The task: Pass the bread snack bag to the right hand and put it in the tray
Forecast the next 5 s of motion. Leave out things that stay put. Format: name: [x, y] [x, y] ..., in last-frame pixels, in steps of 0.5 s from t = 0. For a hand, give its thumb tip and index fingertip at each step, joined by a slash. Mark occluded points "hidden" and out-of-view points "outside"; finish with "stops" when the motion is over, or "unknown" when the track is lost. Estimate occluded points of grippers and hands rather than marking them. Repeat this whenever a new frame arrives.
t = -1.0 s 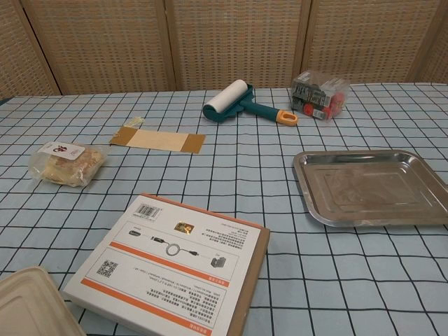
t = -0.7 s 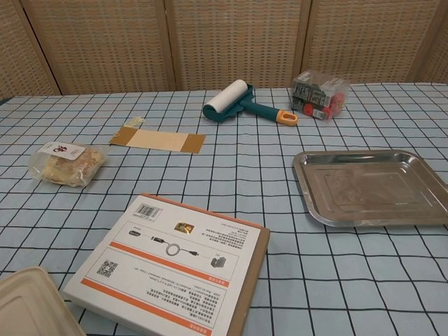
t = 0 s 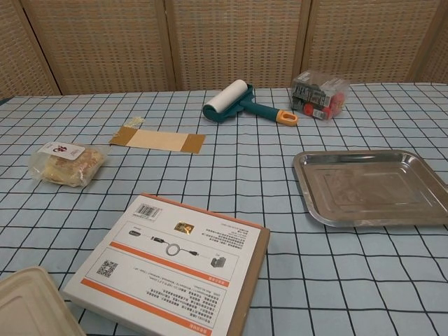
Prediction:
bread snack in clear bag: [69, 164] [69, 164] [71, 163] [127, 133] [214, 148] [232, 164] [232, 164] [232, 164] [232, 164] [230, 164] [223, 167]
left robot hand: outside [40, 170]/[69, 123] [56, 175]/[74, 142] [113, 146]/[127, 113] [201, 159]/[213, 126] [198, 171]/[224, 113] [49, 145]/[75, 69] outside outside outside outside
right robot hand: outside outside outside outside outside outside outside [361, 168]/[323, 87] [281, 177]/[252, 105] [243, 192]/[221, 132] [226, 193]/[210, 143]

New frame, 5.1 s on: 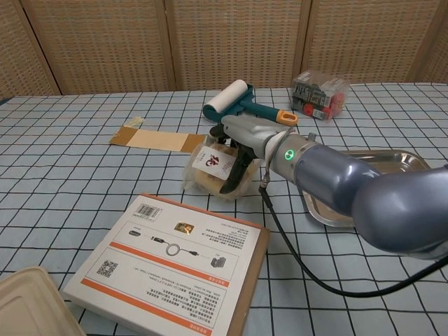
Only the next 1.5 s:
bread snack in clear bag: [221, 169] [260, 136] [367, 144] [374, 168]
right robot hand: [221, 192]/[206, 145] [259, 158]/[244, 110] [365, 167]/[351, 117] [385, 185]/[365, 137]

